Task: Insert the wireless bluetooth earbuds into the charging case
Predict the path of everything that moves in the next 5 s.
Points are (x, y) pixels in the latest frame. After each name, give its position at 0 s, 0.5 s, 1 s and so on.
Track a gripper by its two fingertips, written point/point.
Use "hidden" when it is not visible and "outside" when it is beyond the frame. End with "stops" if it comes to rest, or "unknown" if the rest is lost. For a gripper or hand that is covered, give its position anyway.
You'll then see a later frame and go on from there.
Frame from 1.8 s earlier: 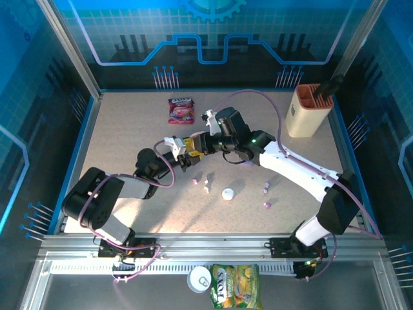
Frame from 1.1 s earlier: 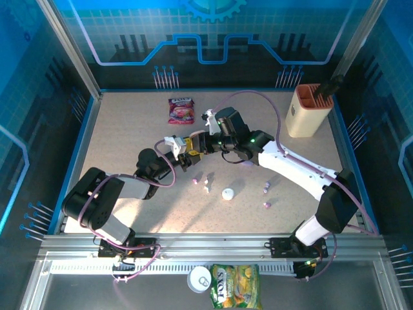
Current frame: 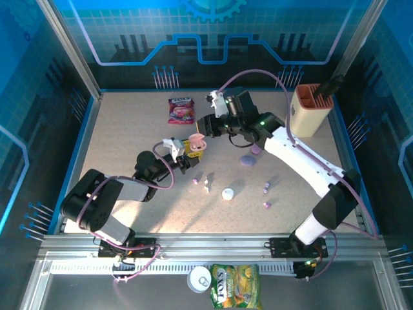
pink charging case: (197, 142) (195, 146) (197, 142) (199, 140) (202, 141) (215, 147) (218, 153) stops
robot's left gripper: (198, 143)/(203, 150) (196, 145)/(200, 152) (197, 141)/(201, 148) (202, 139)/(205, 146) (202, 137)/(207, 147) (195, 139)/(207, 157) (190, 147)/(204, 165) (196, 149)/(209, 167) (227, 142)/(232, 164) (244, 148)/(244, 165) (246, 153)/(245, 168)
robot's right gripper: (198, 126)/(204, 124) (200, 135)/(205, 133) (208, 139)/(217, 139) (201, 139)/(205, 142) (204, 139)/(206, 141) (219, 145)/(222, 146) (217, 151)/(221, 152) (226, 141)/(238, 142) (266, 156)/(279, 161) (273, 163)/(286, 169) (271, 165)/(282, 171)

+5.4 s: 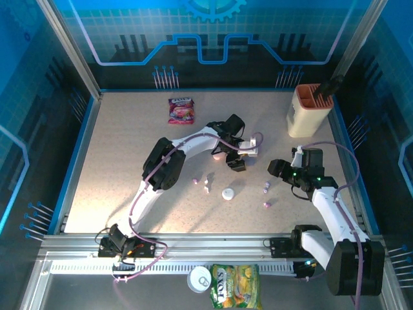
lavender charging case: (248, 160) (248, 160) (242, 159) (241, 157) (241, 156) (240, 156) (240, 154) (240, 142) (238, 137) stops
robot's left gripper: (245, 156)/(245, 169) (246, 160)/(245, 167) (239, 161)/(239, 168) (240, 154)/(241, 162) (240, 155)/(241, 163) (241, 154)/(241, 163) (231, 146)/(235, 166) (229, 132)/(233, 154) (236, 131)/(239, 150) (238, 132)/(240, 146) (239, 134)/(240, 145)
robot's right gripper: (270, 166)/(282, 172) (270, 167)/(281, 172) (265, 162)/(274, 169) (252, 156)/(257, 163) (244, 155)/(248, 160) (244, 155)/(245, 157) (243, 154)/(245, 156) (246, 138)/(246, 141) (242, 136)/(241, 139) stops

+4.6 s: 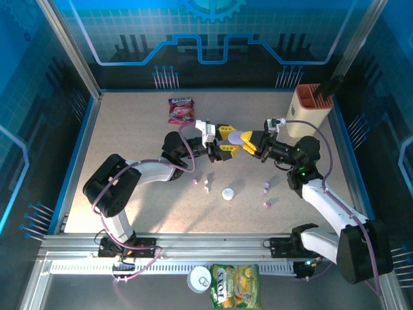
lavender charging case: (236, 138) (236, 137) (236, 136) (236, 136) (236, 137) (236, 137) (234, 143) (232, 148) (230, 153) (228, 155) (226, 156)
robot's left gripper: (238, 133)/(240, 146) (239, 134)/(240, 145) (240, 135)/(241, 148) (240, 135)/(241, 147) (240, 135)/(241, 147) (240, 137)/(241, 145) (240, 138)/(241, 146) (238, 143)/(239, 151) (232, 156)/(232, 163) stops
robot's right gripper: (242, 136)/(241, 139) (241, 136)/(240, 139) (241, 135)/(240, 138) (241, 136)/(240, 138) (241, 136)/(240, 138) (241, 136)/(240, 138) (241, 134)/(239, 142) (250, 134)/(249, 142) (240, 158)/(252, 145) (230, 166)/(242, 147) (231, 157)/(244, 140)

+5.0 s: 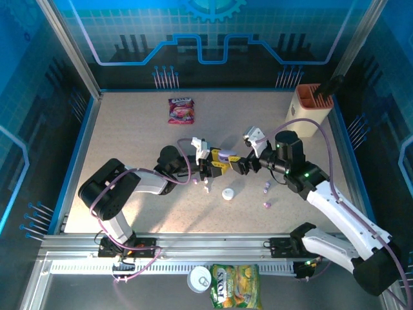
robot's right gripper: (231, 157)/(244, 140) (236, 144)/(251, 131) (269, 149)/(284, 152) (262, 176)/(272, 181) (255, 183)/(265, 188) (252, 185)/(261, 190) (255, 179)/(265, 184) (256, 183)/(268, 190) (252, 188)/(263, 194) (257, 183)/(266, 189) (255, 185)/(263, 191)

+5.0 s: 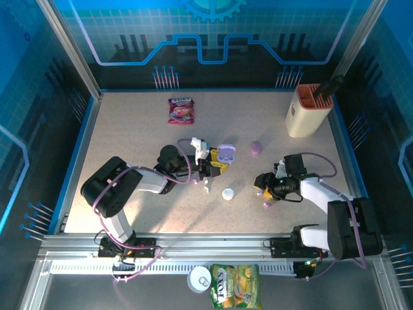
lavender charging case: (226, 153) (226, 153) (226, 153) (226, 153) (226, 153) (219, 149) (213, 145) (214, 145) (217, 150) stops
lavender earbud: (259, 193) (257, 193) (255, 193) (255, 193) (254, 193) hidden hidden hidden (223, 159) stops
robot's left gripper: (228, 157)/(228, 165) (228, 157)/(228, 165) (228, 157)/(228, 165) (228, 157)/(228, 165) (228, 157)/(228, 165) (225, 155)/(226, 162) (215, 148)/(217, 155) (215, 149)/(217, 156) (220, 154)/(221, 161) stops
robot's right gripper: (255, 185)/(263, 191) (256, 187)/(261, 191) (255, 188)/(259, 191) (255, 189)/(258, 192) (254, 189)/(258, 192) (256, 188)/(260, 189) (261, 178)/(265, 177) (260, 174)/(265, 173) (237, 155)/(240, 153) (223, 149)/(226, 147) (222, 152)/(225, 150)

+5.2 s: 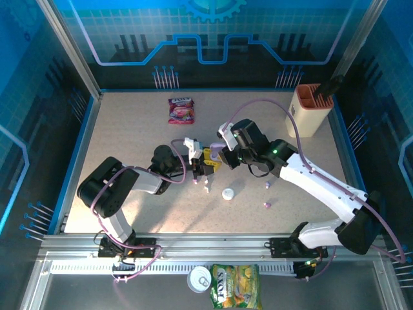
lavender charging case: (218, 152) (218, 152) (218, 152) (218, 152) (218, 151) (218, 151) (218, 151) (216, 149) (209, 149) (203, 145) (201, 144)
lavender earbud: (220, 157) (221, 156) (222, 155) (222, 155) (222, 155) (222, 154) (222, 154) (219, 152) (214, 152) (208, 148) (206, 146)
robot's left gripper: (220, 156)/(221, 163) (220, 155)/(221, 162) (220, 156)/(221, 163) (220, 156)/(221, 163) (220, 155)/(221, 162) (220, 155)/(221, 162) (220, 155)/(221, 162) (217, 152)/(219, 159) (211, 153)/(213, 160) (205, 148)/(207, 155) (203, 147)/(205, 153)
robot's right gripper: (222, 153)/(225, 151) (219, 157)/(228, 150) (250, 162)/(260, 161) (259, 172)/(269, 176) (259, 177)/(269, 181) (260, 181)/(265, 184) (260, 183)/(265, 185) (257, 180)/(264, 182) (254, 179)/(261, 181) (256, 178)/(265, 177) (257, 182)/(263, 180)

